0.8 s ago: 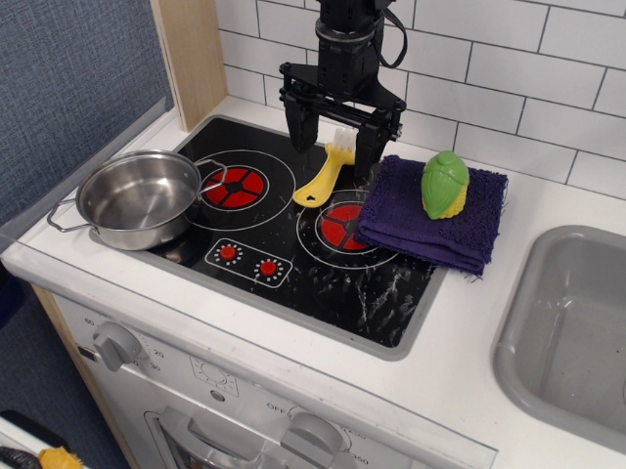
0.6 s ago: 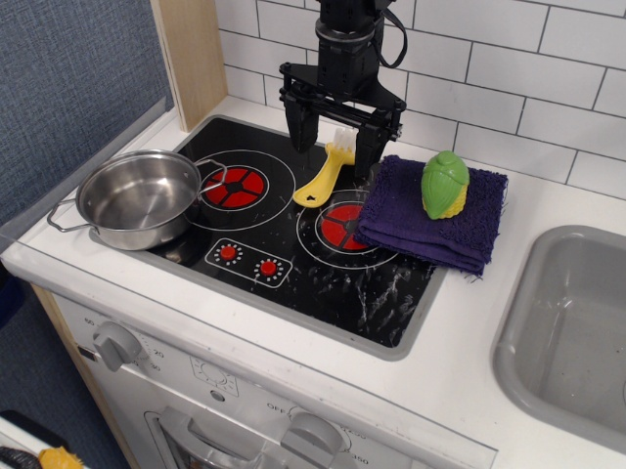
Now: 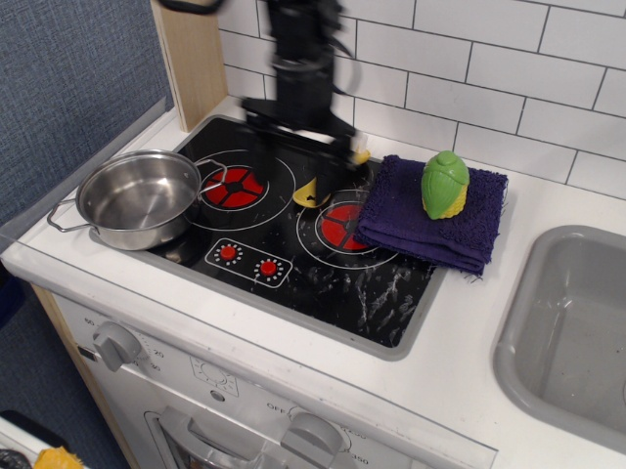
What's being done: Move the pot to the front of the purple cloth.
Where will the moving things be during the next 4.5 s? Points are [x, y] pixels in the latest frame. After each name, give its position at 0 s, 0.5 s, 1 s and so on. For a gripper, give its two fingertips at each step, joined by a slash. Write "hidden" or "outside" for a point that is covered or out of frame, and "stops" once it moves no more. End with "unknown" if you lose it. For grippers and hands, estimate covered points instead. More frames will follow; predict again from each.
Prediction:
silver metal pot: [139, 199] [139, 199] [139, 199] [145, 201] [210, 237] [279, 277] [317, 295] [340, 298] [351, 302] [355, 304]
black robot gripper: [260, 180]/[322, 204] [174, 203]/[222, 231] [164, 224]/[191, 244] [173, 219]/[187, 231] [251, 252]/[268, 262] [335, 294]/[354, 303] [371, 314]/[390, 322] [390, 320]/[417, 331] [382, 316]/[450, 335] [378, 300]/[465, 323]

